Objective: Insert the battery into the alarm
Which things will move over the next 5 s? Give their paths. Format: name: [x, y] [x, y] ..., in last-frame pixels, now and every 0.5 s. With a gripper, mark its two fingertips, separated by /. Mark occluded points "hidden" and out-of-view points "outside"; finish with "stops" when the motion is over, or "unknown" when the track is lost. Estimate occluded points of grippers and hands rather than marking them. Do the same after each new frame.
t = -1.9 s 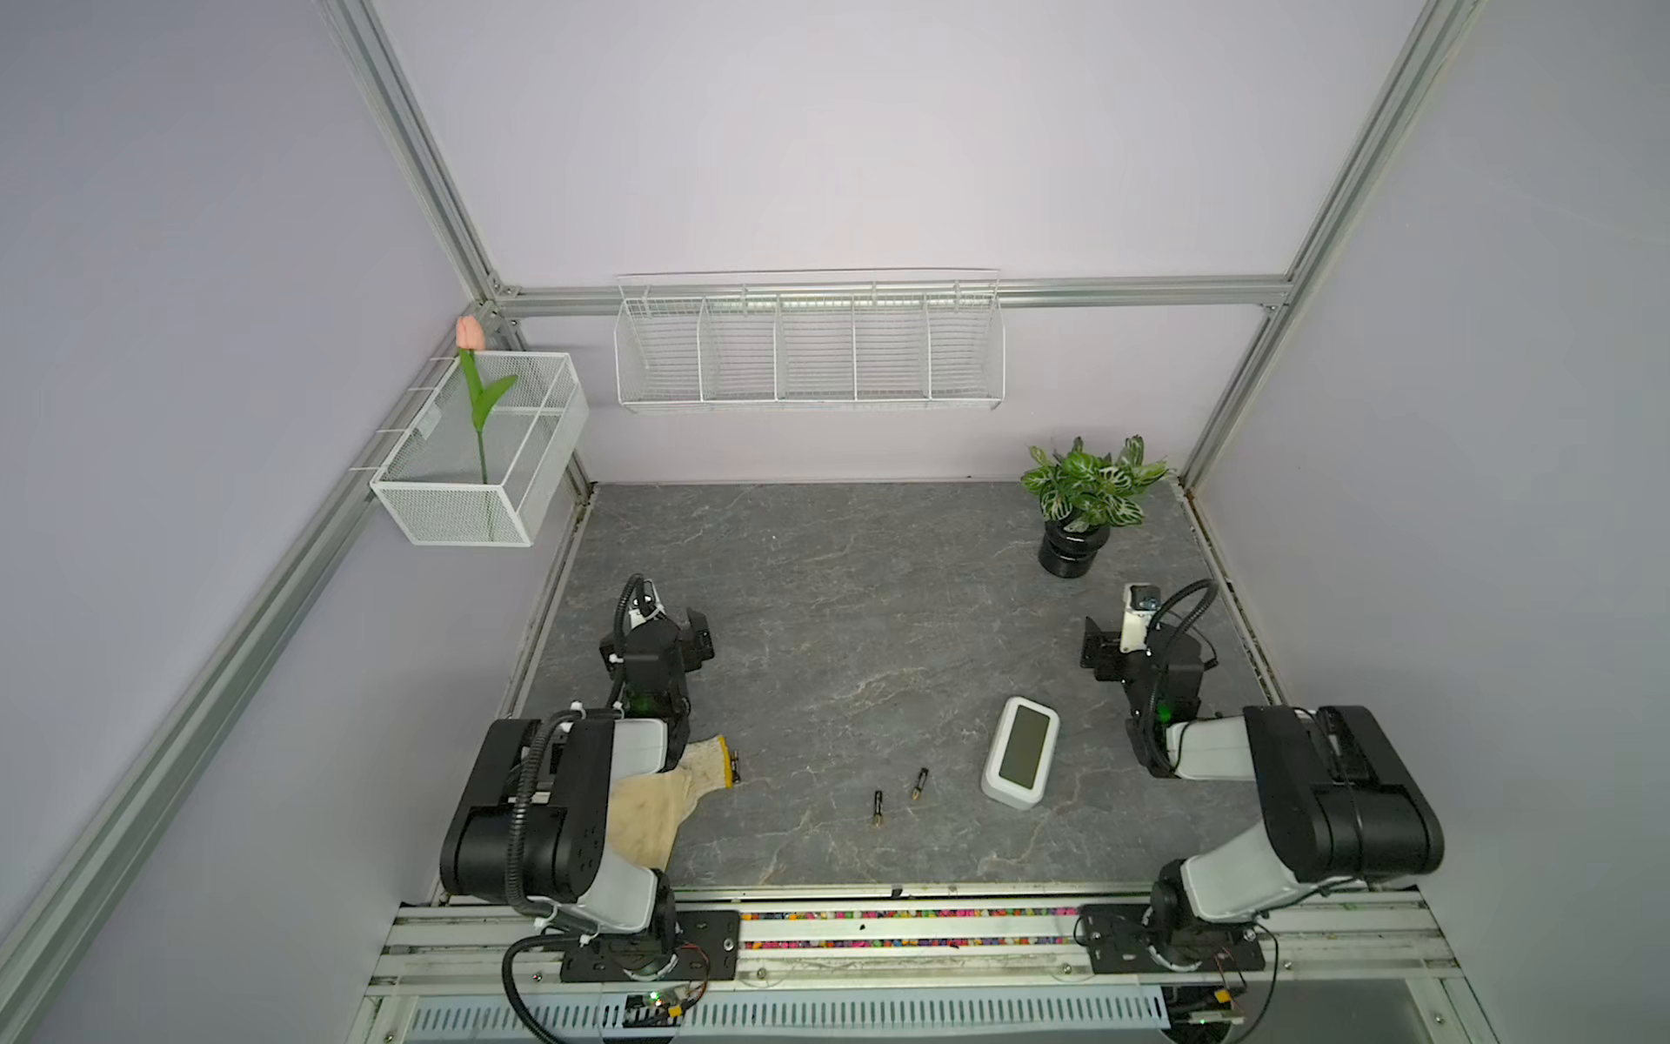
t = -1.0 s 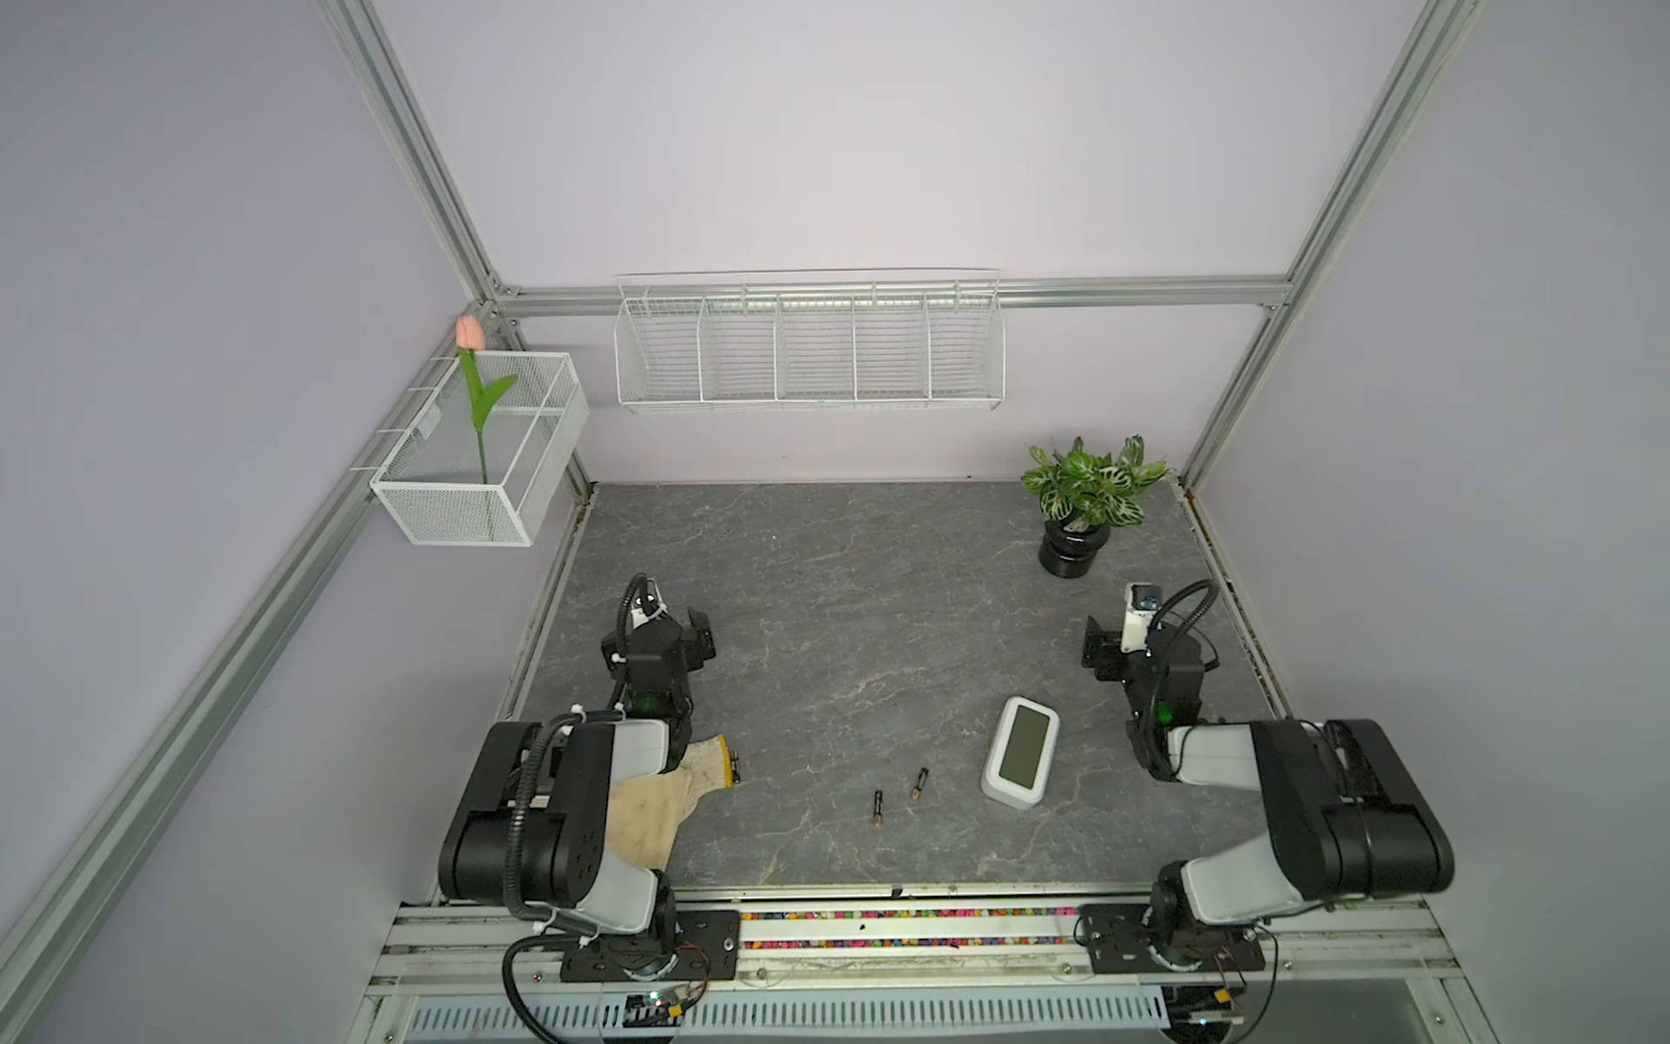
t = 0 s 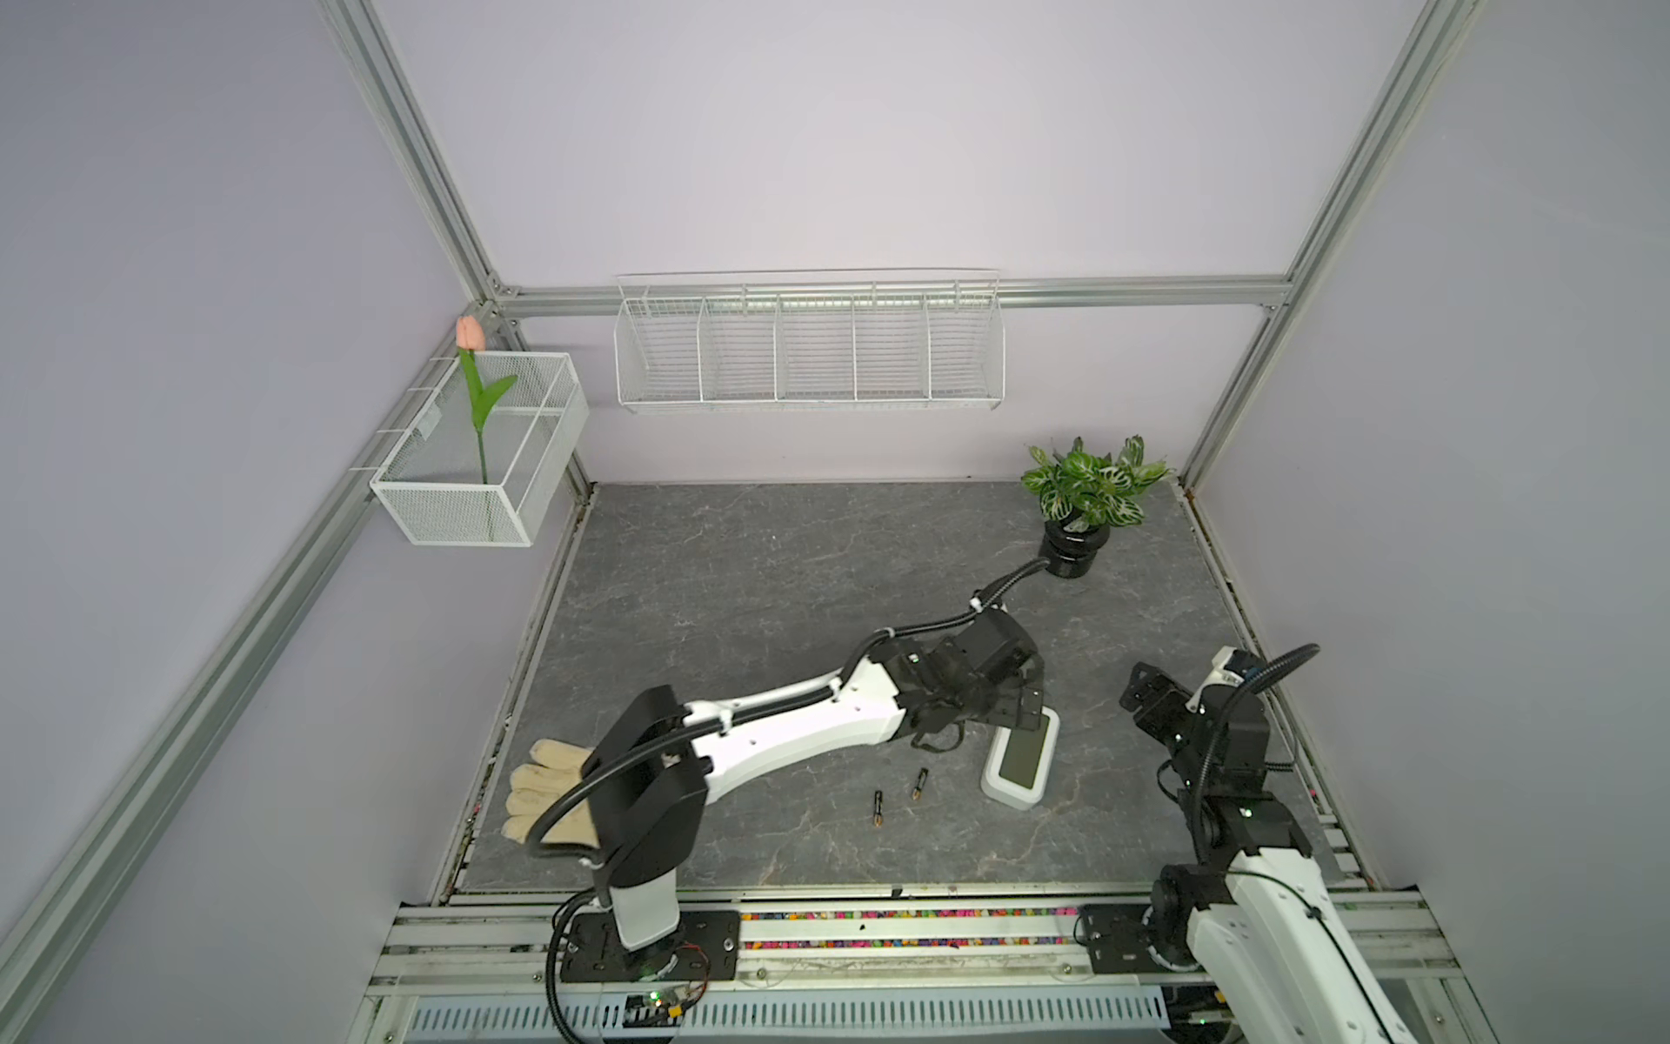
white digital alarm clock: [1020, 752] [1022, 752] [1028, 752] [1028, 752] [1026, 752] [1007, 715] [978, 658] [971, 655] [980, 657] [992, 671] [998, 706]
robot's left gripper: [966, 683]/[1039, 696] [998, 741]/[1071, 763] [991, 762]/[1060, 786] [988, 766]/[1055, 789] [992, 771]/[1050, 791] [974, 734]/[1031, 742] [953, 682]/[1005, 694] [947, 677]/[997, 690] [960, 678]/[1008, 693] [943, 673]/[1003, 691] [808, 698]/[874, 695]
robot's right gripper: [1138, 666]/[1187, 700] [1142, 695]/[1192, 733] [1143, 701]/[1192, 740] [1143, 701]/[1192, 740] [1139, 700]/[1187, 739] [1099, 671]/[1136, 700] [1032, 637]/[1065, 652] [975, 635]/[1024, 642] [975, 640]/[1005, 644] [985, 646]/[1014, 651] [978, 691]/[1012, 693]

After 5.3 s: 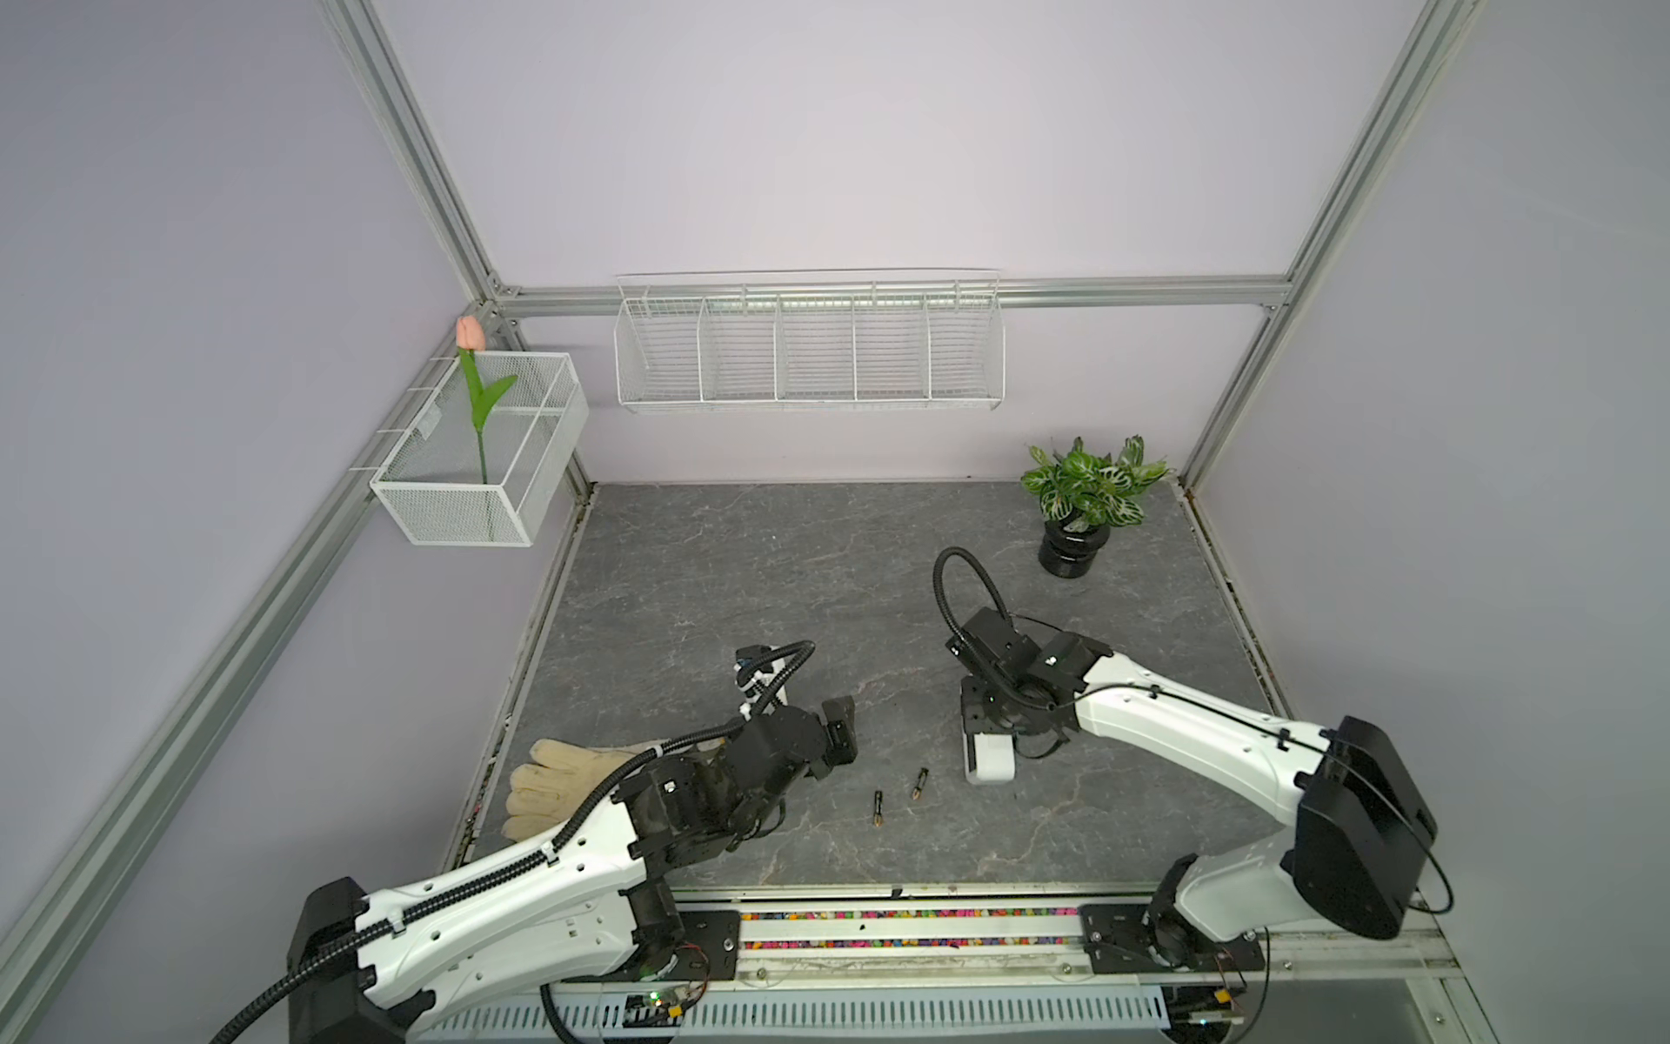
robot's left gripper: [782, 714]/[850, 701] [772, 715]/[841, 698] [755, 722]/[820, 699] [741, 728]/[807, 704] [868, 684]/[940, 678] [948, 701]/[1017, 701] [950, 722]/[1009, 724] [949, 726]/[1000, 728] stops
robot's right gripper: [968, 712]/[1002, 712] [961, 718]/[994, 718] [956, 716]/[993, 716] [943, 699]/[990, 701] [1054, 669]/[1112, 684] [1065, 704]/[1116, 718] [1069, 689]/[1120, 704] stops

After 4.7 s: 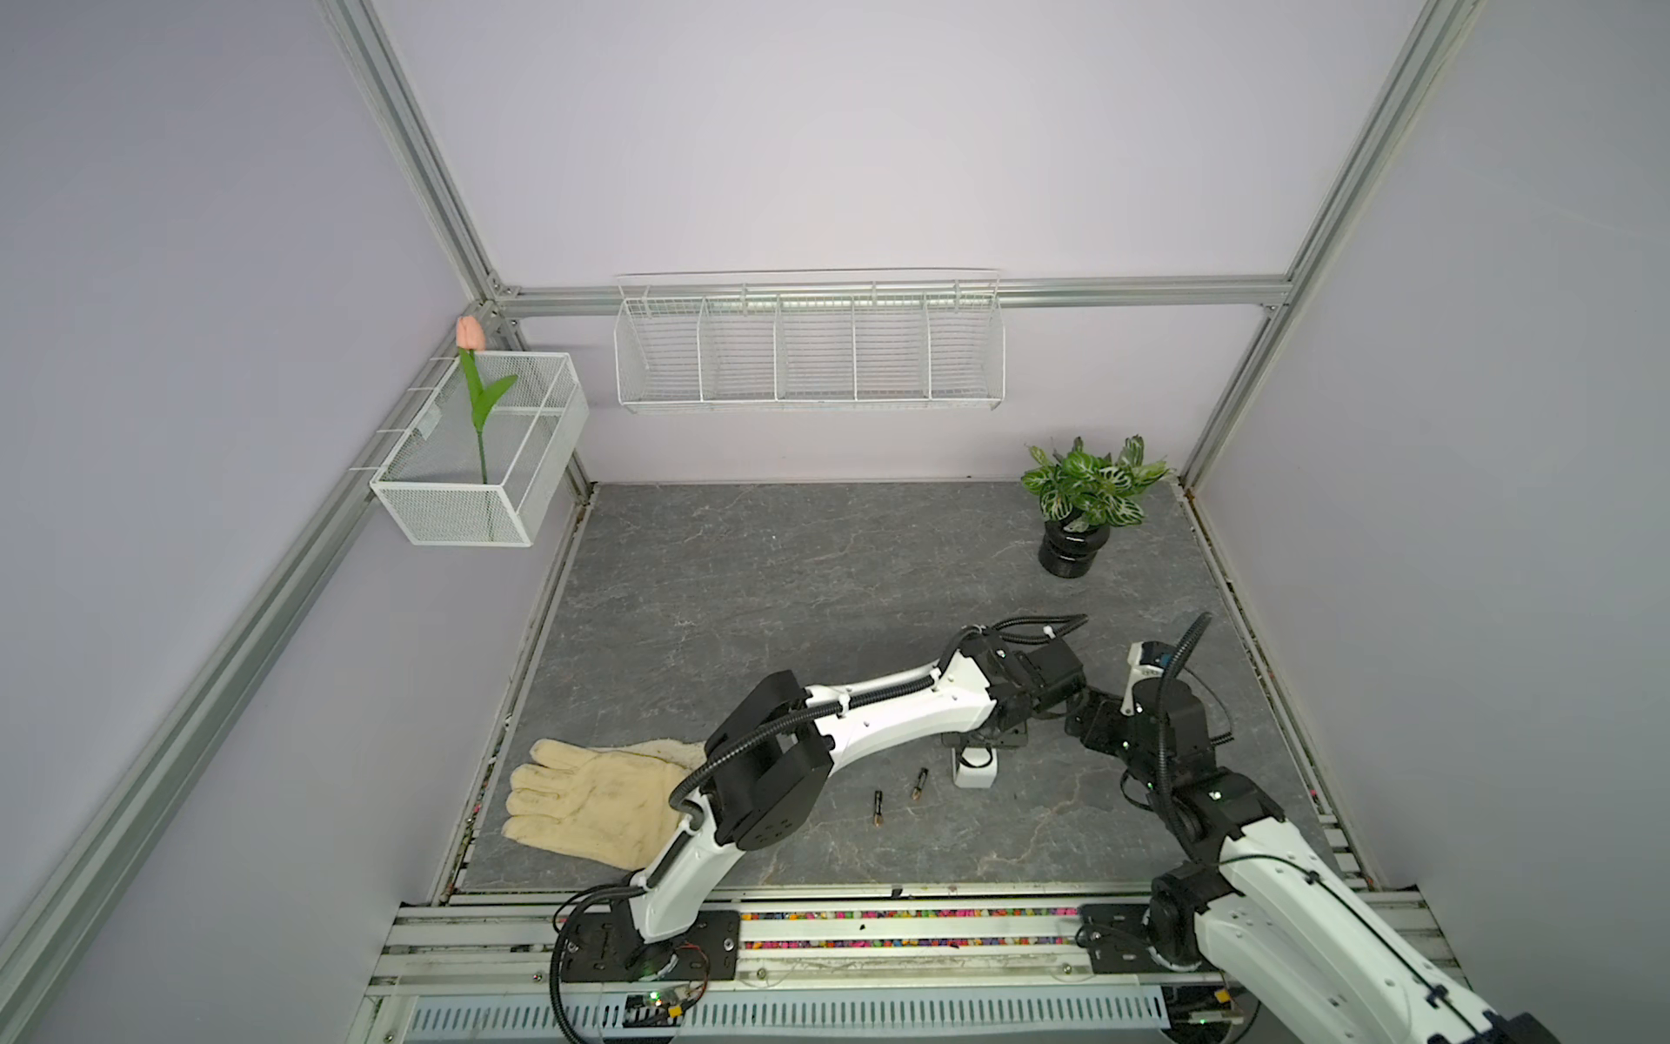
white digital alarm clock: [973, 739] [971, 733] [947, 704] [943, 658] [955, 626] stops
robot's left gripper: [959, 729]/[994, 730] [955, 726]/[990, 726] [930, 700]/[964, 697] [905, 650]/[930, 641] [932, 631]/[949, 622] stops
robot's right gripper: [1069, 690]/[1120, 705] [1068, 689]/[1119, 704] [1049, 689]/[1096, 702] [1024, 635]/[1045, 650] [995, 617]/[1004, 629] [985, 612]/[992, 620] stops

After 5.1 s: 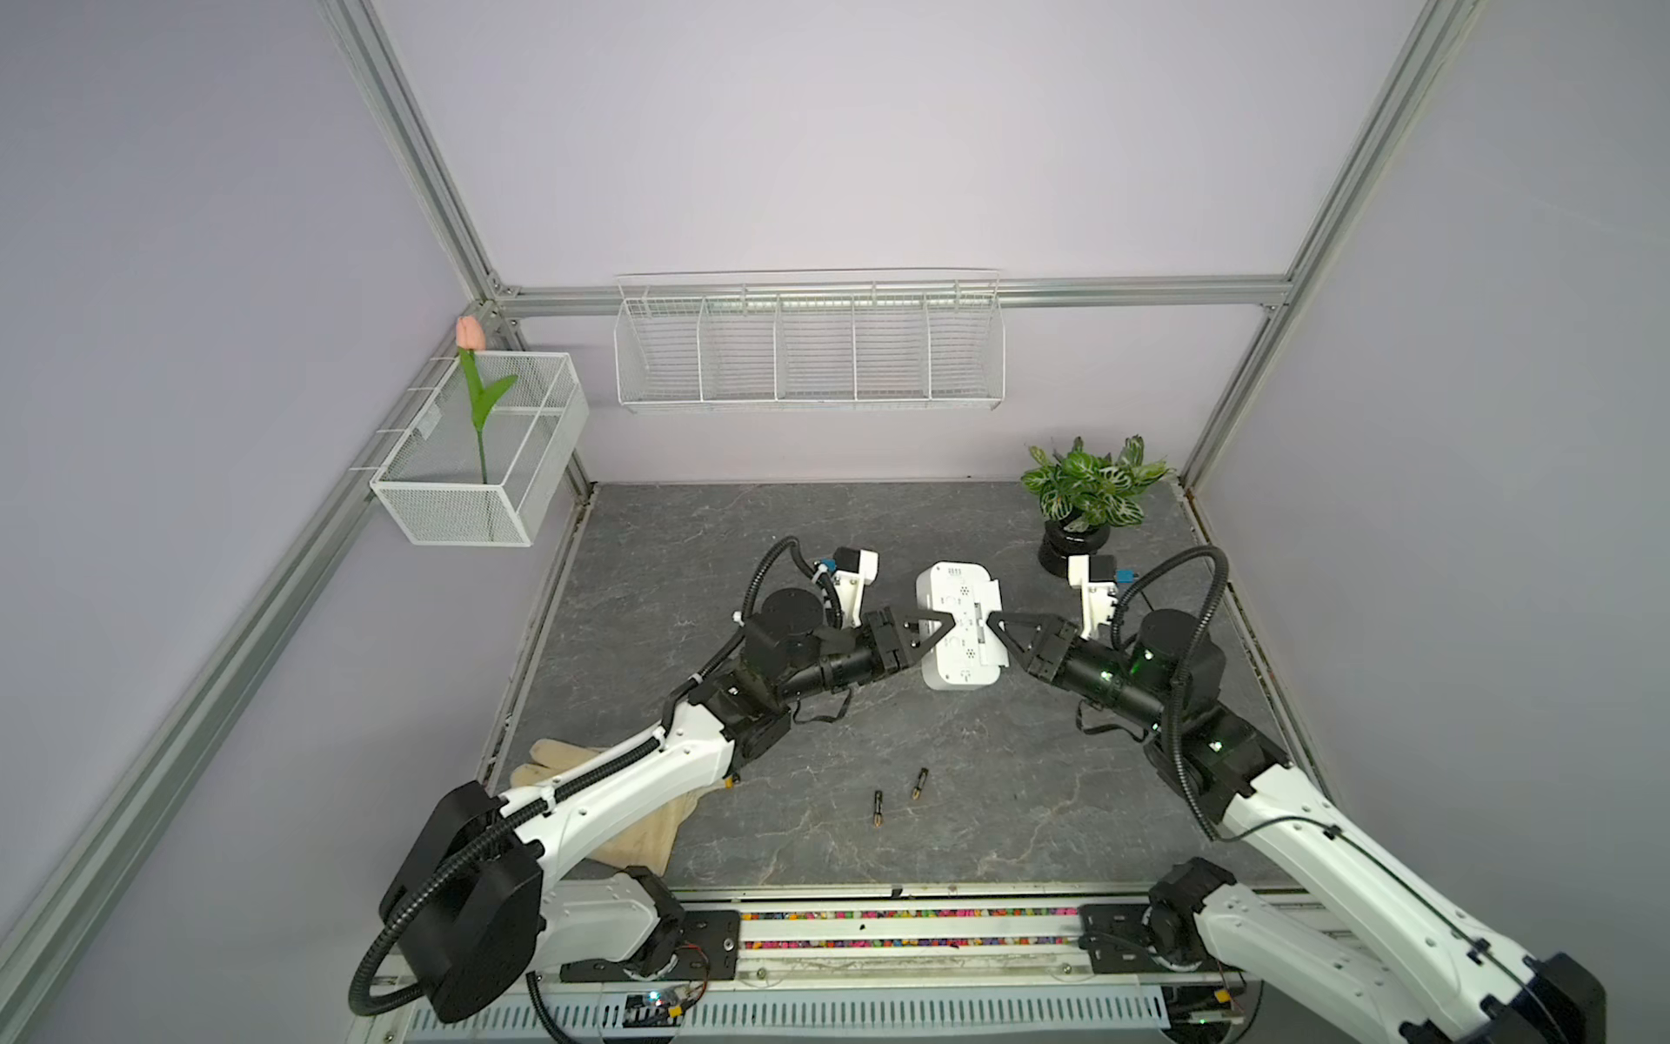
white digital alarm clock: [960, 626] [955, 630] [916, 646] [846, 668] [852, 666] [854, 666] [860, 667] [890, 680] [895, 693] [892, 702] [889, 708]
white battery cover: [994, 624] [994, 627] [999, 635] [1022, 691] [1014, 709] [1006, 722] stops
robot's left gripper: [936, 632]/[952, 623] [934, 634]/[951, 625] [890, 646]/[916, 638] [826, 672]/[856, 660] [833, 672]/[862, 658] [836, 672]/[864, 658] [831, 672]/[858, 657] [875, 683]/[898, 670] [877, 698]/[899, 686] [875, 708]/[898, 695] [868, 717]/[897, 699]
robot's right gripper: [987, 618]/[991, 621] [988, 621]/[991, 623] [998, 625]/[1000, 626] [1020, 687]/[1022, 688] [1004, 707]/[1006, 708] [1000, 716]/[1005, 717] [1011, 723]/[1024, 726] stops

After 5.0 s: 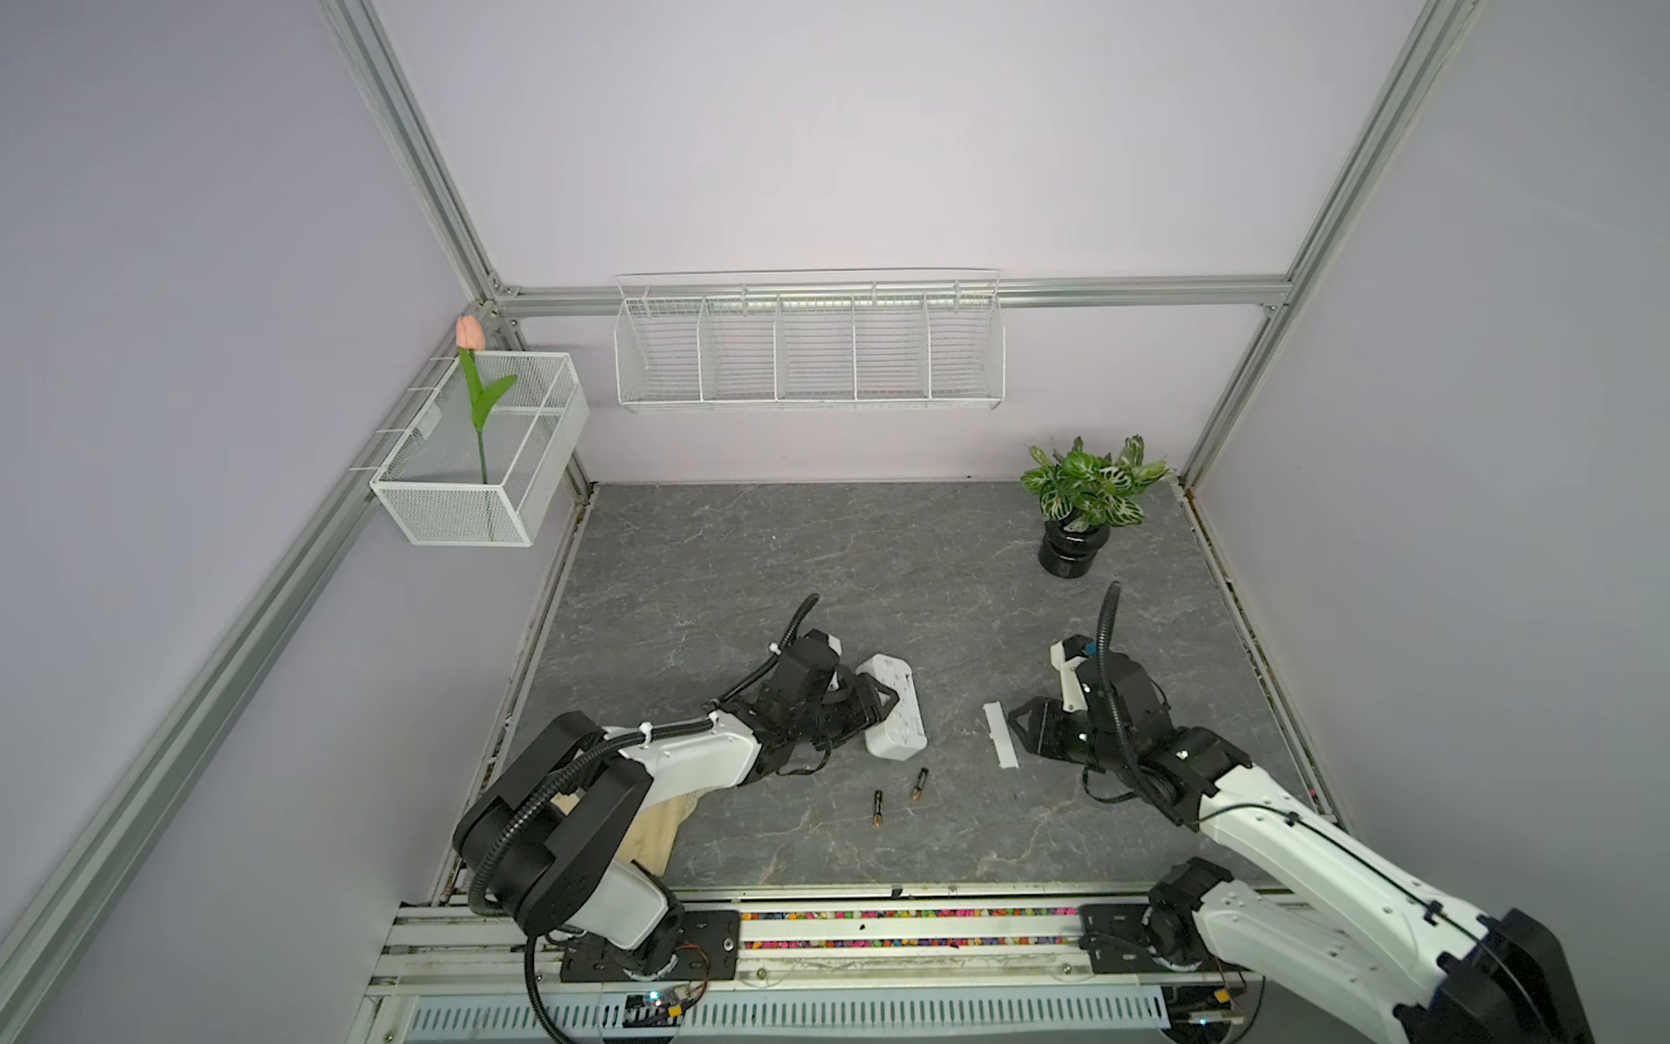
small black and copper battery: [918, 786] [918, 786] [918, 786] [918, 786] hidden hidden hidden hidden hidden [922, 738] [922, 715]
robot's left gripper: [870, 715]/[897, 698] [852, 723]/[889, 703] [824, 718]/[869, 697] [769, 726]/[822, 695] [762, 729]/[815, 696] [761, 731]/[815, 698] [759, 730]/[813, 697] [760, 731]/[813, 697] [781, 730]/[832, 698] [810, 718]/[858, 690] [817, 703]/[863, 678]
robot's right gripper: [1008, 718]/[1030, 722] [1004, 729]/[1027, 733] [963, 757]/[987, 756] [926, 762]/[947, 761] [913, 777]/[931, 776] [906, 777]/[918, 777] [910, 784]/[924, 782] [913, 787]/[922, 786] [922, 793]/[928, 792] [918, 737]/[923, 737] [922, 720]/[927, 718]

